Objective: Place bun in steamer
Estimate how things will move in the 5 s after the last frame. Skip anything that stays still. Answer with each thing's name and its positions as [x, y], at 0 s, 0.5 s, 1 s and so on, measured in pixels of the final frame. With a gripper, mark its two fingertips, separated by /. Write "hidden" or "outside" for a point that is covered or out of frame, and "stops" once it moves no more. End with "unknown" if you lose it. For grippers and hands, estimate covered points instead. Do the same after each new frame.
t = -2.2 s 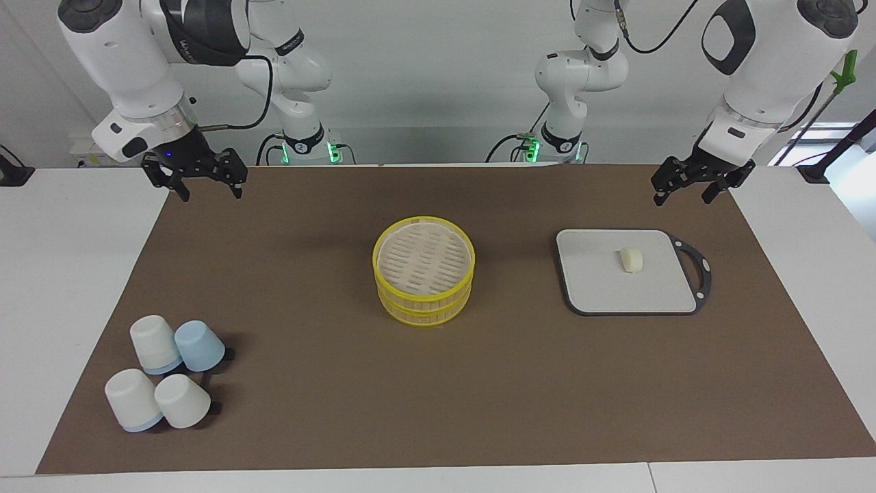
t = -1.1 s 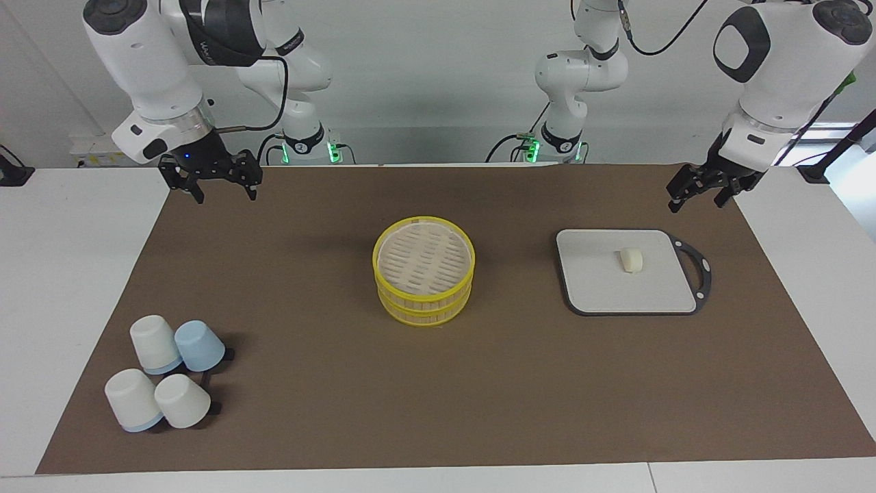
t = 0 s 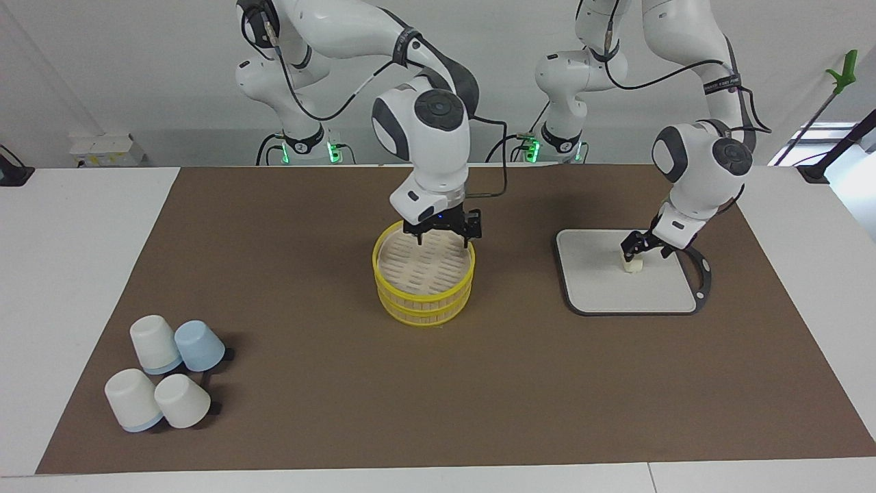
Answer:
yellow-rimmed steamer lid: [424, 262] [424, 262] [424, 262] [422, 260] [403, 253] [279, 266] [210, 274] [178, 275] [172, 274] [172, 274] [183, 273]
small white bun: [631, 259] [631, 259] [632, 259] [640, 258] [639, 256] [582, 257] [516, 262] [452, 267] [428, 267] [422, 267] [420, 267]
robot's left gripper: [629, 260]/[664, 255] [618, 258]/[651, 254] [623, 259]/[642, 257] [632, 258]/[642, 257] [635, 253]/[645, 252] [582, 256]/[592, 253] [486, 253]/[496, 250] [435, 267]/[445, 263] [416, 266]/[427, 263] [412, 268]/[428, 263] [428, 275]/[463, 261]
robot's right gripper: [420, 243]/[462, 246] [449, 246]/[488, 249] [452, 253]/[490, 257] [458, 262]/[477, 264] [457, 249]/[461, 249] [342, 253]/[347, 253] [235, 266]/[240, 265] [232, 260]/[237, 260] stops

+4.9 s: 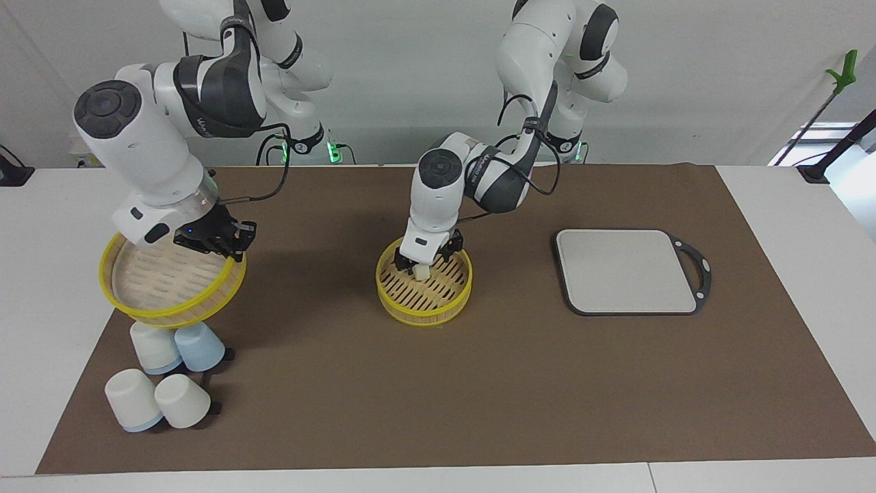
yellow-rimmed steamer lid: [172, 274] [212, 270] [321, 258] [385, 250] [416, 256] [420, 259] stops
robot's left gripper: [412, 275]/[446, 262] [510, 249]/[546, 233] [622, 220]/[660, 212] [633, 208]/[673, 203] [639, 208]/[678, 203] stops
robot's right gripper: [234, 259]/[239, 258] [248, 260]/[253, 260] [376, 258]/[380, 259] [439, 256]/[443, 256] [463, 264]/[467, 264] [467, 266]/[471, 267] [466, 269]/[470, 270] [468, 271]/[472, 272] [469, 272]/[473, 273] [469, 273]/[473, 273] [457, 271]/[480, 275]

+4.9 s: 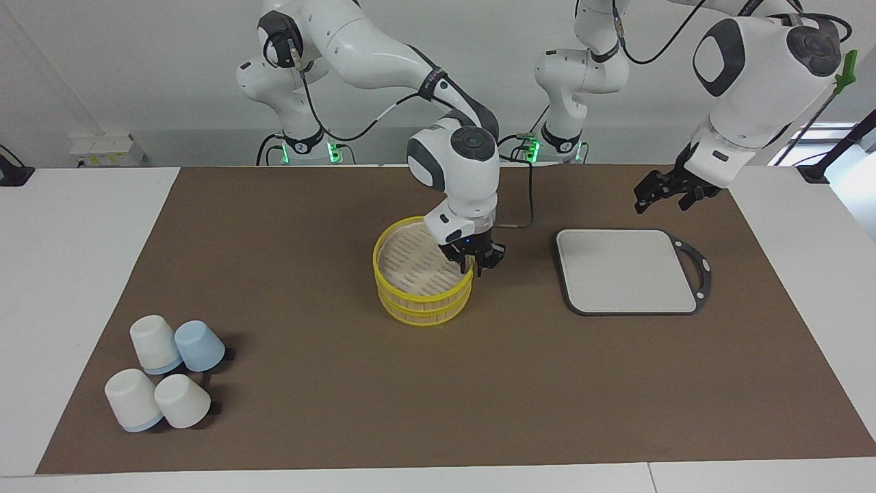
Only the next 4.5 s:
robot's left gripper: [641, 210]/[682, 207] [640, 210]/[681, 207] [645, 189]/[687, 186] [658, 188]/[700, 183] [660, 189]/[702, 183] [659, 192]/[701, 186] [659, 194]/[701, 189] [654, 194]/[696, 190] [663, 194]/[705, 188] [667, 195]/[709, 189]
robot's right gripper: [464, 272]/[478, 275] [397, 261]/[440, 266] [249, 227]/[300, 221] [196, 209]/[246, 206] [190, 207]/[240, 205] [181, 208]/[231, 206] stops

